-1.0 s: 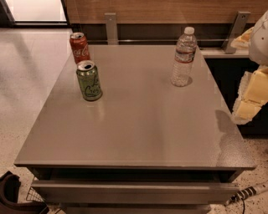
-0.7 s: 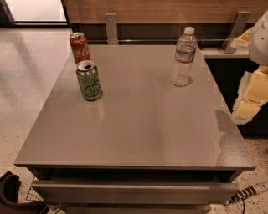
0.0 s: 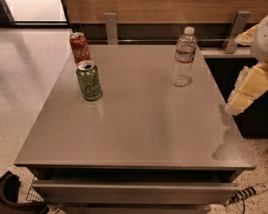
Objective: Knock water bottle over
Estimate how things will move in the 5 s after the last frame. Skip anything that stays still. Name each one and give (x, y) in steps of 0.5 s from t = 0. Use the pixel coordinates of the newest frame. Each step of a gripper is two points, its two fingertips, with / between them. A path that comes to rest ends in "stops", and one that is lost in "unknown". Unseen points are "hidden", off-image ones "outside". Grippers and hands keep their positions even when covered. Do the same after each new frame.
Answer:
clear plastic water bottle: (184, 59) (184, 59) (184, 59) (184, 59) (184, 59) (183, 59) (180, 59) (179, 57) (179, 51) (182, 45) (185, 54)
robot gripper: (228, 110)/(236, 40) (210, 92)/(235, 42) (197, 74)/(227, 35) (185, 63)/(215, 31) (174, 60)/(200, 32) (167, 55)/(186, 36) (168, 51)/(179, 39) (168, 48)/(176, 38) (167, 43)/(175, 32) (166, 38)/(174, 27) (167, 49)/(174, 37)

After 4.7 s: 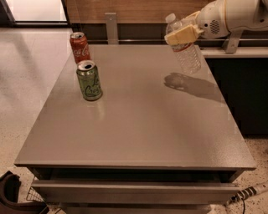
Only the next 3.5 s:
clear plastic water bottle: (183, 45) (186, 59) (183, 68) (175, 75) (169, 80) (166, 83) (165, 83) (164, 83)
robot gripper: (166, 39)/(174, 28) (168, 54)/(175, 42) (162, 66)/(169, 53) (153, 76)/(159, 63) (147, 83)/(152, 69) (143, 87)/(148, 73) (142, 87)/(147, 73) (141, 93)/(148, 69)

